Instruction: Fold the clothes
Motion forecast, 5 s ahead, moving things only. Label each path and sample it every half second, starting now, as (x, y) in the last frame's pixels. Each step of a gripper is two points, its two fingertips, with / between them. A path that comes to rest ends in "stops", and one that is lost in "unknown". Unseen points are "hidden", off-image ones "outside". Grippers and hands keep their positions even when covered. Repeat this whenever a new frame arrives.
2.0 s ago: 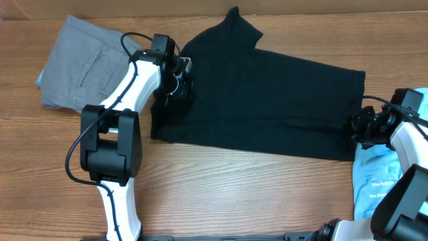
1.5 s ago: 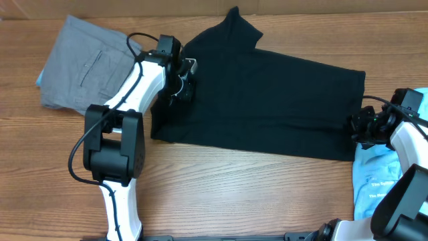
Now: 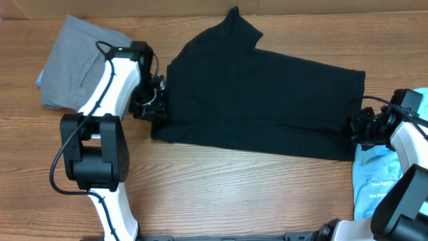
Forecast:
robot's left gripper: (152, 120)/(168, 118) (173, 127)/(173, 127) (165, 102)/(178, 100) (171, 106)/(181, 106) (197, 109)/(197, 109) (162, 127)/(175, 126) (176, 142)/(176, 142) (168, 136)/(174, 135) (163, 100)/(177, 97) (159, 109)/(173, 107) (154, 113)/(167, 110)

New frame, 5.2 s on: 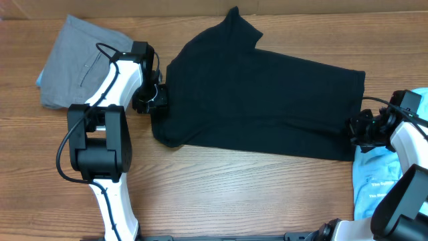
robot's left gripper: (153, 112)/(167, 110) (160, 110)/(170, 108) (158, 109)/(168, 107) (163, 111)/(168, 110) (161, 114)/(165, 114) (166, 111)/(166, 111) (171, 79)/(171, 79) (176, 65)/(178, 64) (158, 99)/(170, 97) (154, 125)/(165, 124) (151, 120)/(152, 120)
robot's right gripper: (343, 130)/(343, 130) (343, 130)/(343, 130) (343, 130)/(343, 130) (343, 130)/(343, 131) (343, 130)/(343, 130) (343, 130)/(343, 130) (347, 123)/(347, 123) (348, 122)/(348, 122) (351, 125)/(357, 142) (348, 139)/(357, 160) (340, 146)/(348, 161)

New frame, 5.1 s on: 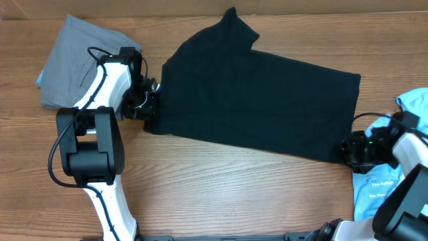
robot's left gripper: (150, 120)/(150, 120) (146, 121)/(146, 121) (143, 121)/(144, 121) (143, 121)/(147, 121) (143, 121)/(147, 120) (143, 121)/(148, 120) (144, 120)/(148, 120) (144, 120)/(148, 119) (149, 115)/(154, 113) (155, 111)/(169, 110) (159, 109)/(173, 109)
robot's right gripper: (334, 147)/(342, 160) (329, 167)/(332, 173) (342, 113)/(347, 121) (325, 110)/(333, 119) (328, 116)/(329, 118) (344, 123)/(344, 123) (358, 141)/(358, 142) (357, 132)/(363, 146) (338, 125)/(345, 136) (321, 145)/(329, 155) (321, 139)/(331, 151)

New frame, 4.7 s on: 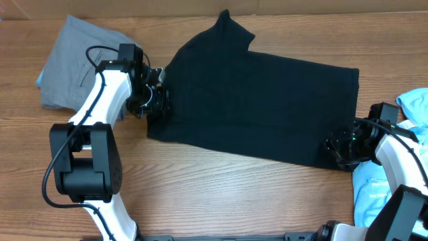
black t-shirt: (253, 100) (253, 100) (253, 100) (253, 100) (241, 106) (221, 117) (224, 121) (228, 124) stops
robot's left gripper: (156, 110)/(171, 109) (164, 106)/(175, 106) (154, 112)/(167, 110) (155, 128)/(166, 125) (150, 142)/(150, 142) (126, 162)/(129, 161) (123, 154)/(133, 150) (128, 128)/(141, 124) (157, 53)/(174, 54) (178, 44)/(196, 47) (190, 44)/(195, 45)
robot's right gripper: (321, 144)/(329, 154) (321, 139)/(331, 150) (320, 141)/(332, 155) (319, 142)/(333, 159) (318, 147)/(332, 164) (319, 157)/(330, 170) (323, 184)/(323, 184) (329, 139)/(340, 154) (334, 105)/(347, 121) (331, 111)/(343, 128) (330, 117)/(345, 133)

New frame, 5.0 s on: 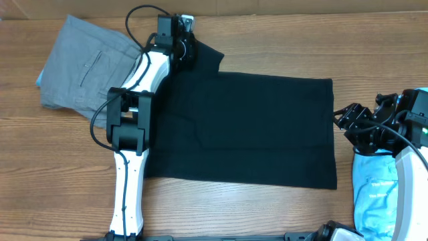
black t-shirt: (229, 124) (230, 126) (231, 127) (231, 129) (231, 131) (234, 136) (227, 145) (227, 152) stops
robot's left gripper: (190, 44)/(193, 45) (185, 48)/(186, 48) (194, 57)/(195, 57) (180, 79)/(180, 79) (174, 79)/(174, 79) (168, 86)/(168, 86) (170, 112)/(170, 112) (165, 136)/(165, 136) (159, 153)/(168, 153) (157, 126)/(164, 127) (163, 141)/(163, 141)
robot's right gripper: (331, 116)/(345, 133) (355, 80)/(368, 91) (335, 79)/(346, 89) (325, 77)/(334, 86) (326, 90)/(326, 90) (346, 85)/(346, 85) (339, 131)/(339, 131) (345, 158)/(345, 158) (337, 163)/(353, 179) (332, 143)/(344, 160) (329, 142)/(341, 160)

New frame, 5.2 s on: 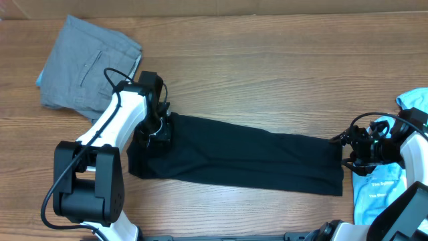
black t-shirt: (227, 155) (227, 154) (226, 154) (227, 154) (213, 153) (209, 154) (213, 153) (218, 152) stops
robot's left gripper: (162, 145)/(162, 145) (141, 145)/(141, 145) (129, 146)/(133, 144) (144, 145)/(156, 142) (135, 149)/(135, 149) (131, 155)/(135, 153) (109, 125)/(116, 122) (106, 126)/(114, 122) (107, 127)/(115, 124) (105, 128)/(117, 123) (111, 145)/(126, 138)
robot's right gripper: (329, 142)/(342, 161) (334, 145)/(349, 166) (329, 155)/(344, 177) (329, 147)/(343, 169) (332, 151)/(348, 174) (307, 154)/(319, 167) (320, 156)/(321, 156) (311, 131)/(312, 131) (251, 141)/(252, 141) (234, 146)/(250, 147) (249, 155)/(252, 156)

